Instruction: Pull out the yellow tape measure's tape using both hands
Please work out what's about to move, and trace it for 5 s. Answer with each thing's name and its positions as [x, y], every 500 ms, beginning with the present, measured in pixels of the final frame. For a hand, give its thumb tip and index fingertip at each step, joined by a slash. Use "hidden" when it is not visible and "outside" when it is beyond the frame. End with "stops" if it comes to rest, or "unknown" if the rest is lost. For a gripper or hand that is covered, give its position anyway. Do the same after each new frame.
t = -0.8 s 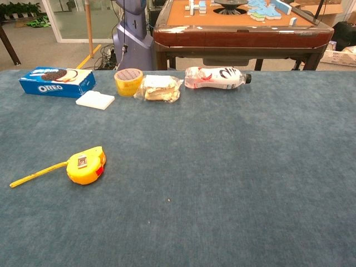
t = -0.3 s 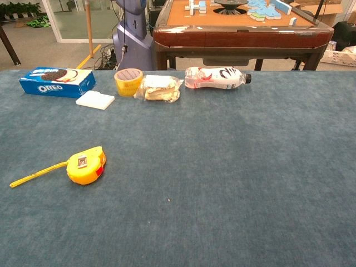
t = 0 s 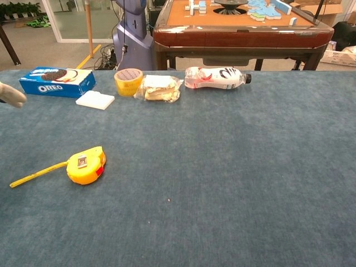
yellow tape measure: [86, 166] [86, 166] [86, 166] [85, 156] [85, 151] [86, 150] [86, 150] [85, 150] [86, 139] [96, 116] [111, 94]
left robot hand: [0, 161]/[25, 99] [69, 172]/[98, 109] [91, 179]/[119, 121] [86, 169]/[109, 115] [75, 164]/[95, 123] [71, 164]/[92, 131] [72, 167]/[94, 136] [75, 168]/[92, 138] [78, 157]/[91, 127] [88, 137]/[100, 102] [105, 116]/[112, 78]
right robot hand: outside outside outside outside outside outside outside outside outside [355, 76]/[349, 60] [266, 76]/[256, 58]

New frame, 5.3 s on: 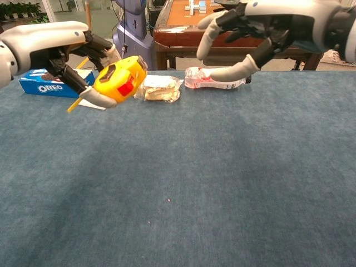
yellow tape measure: [120, 80] [127, 78] [131, 79] [131, 79] [130, 80] [127, 82] [129, 82] [129, 82] [126, 81] [110, 91] [90, 106]
left robot hand: [116, 103]/[120, 63] [123, 103]/[127, 61] [127, 105]/[132, 61] [128, 104]/[133, 61] [126, 105]/[131, 62] [122, 107]/[128, 65] [124, 106]/[130, 64] [124, 106]/[130, 64] [122, 105]/[127, 64] [104, 114]/[111, 76] [82, 128]/[92, 92]
right robot hand: [211, 76]/[200, 58] [175, 70]/[169, 54] [162, 69]/[156, 55] [157, 73]/[152, 56] [158, 76]/[155, 61] [163, 76]/[165, 68] [164, 74]/[169, 67] [166, 75]/[174, 67] [169, 71]/[180, 64] [194, 59]/[205, 52] [238, 35]/[250, 26]

